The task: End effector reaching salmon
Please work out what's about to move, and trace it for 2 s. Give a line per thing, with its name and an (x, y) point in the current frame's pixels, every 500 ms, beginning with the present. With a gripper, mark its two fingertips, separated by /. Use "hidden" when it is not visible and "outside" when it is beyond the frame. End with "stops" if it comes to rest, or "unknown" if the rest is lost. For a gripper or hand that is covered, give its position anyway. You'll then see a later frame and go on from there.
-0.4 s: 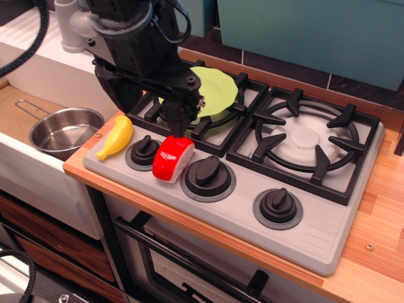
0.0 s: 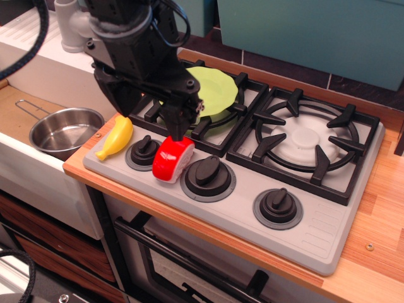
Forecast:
black robot gripper: (125, 116)/(177, 140) (141, 120)/(191, 143) (156, 115)/(200, 138) (144, 124)/(186, 146) (145, 133)/(187, 154)

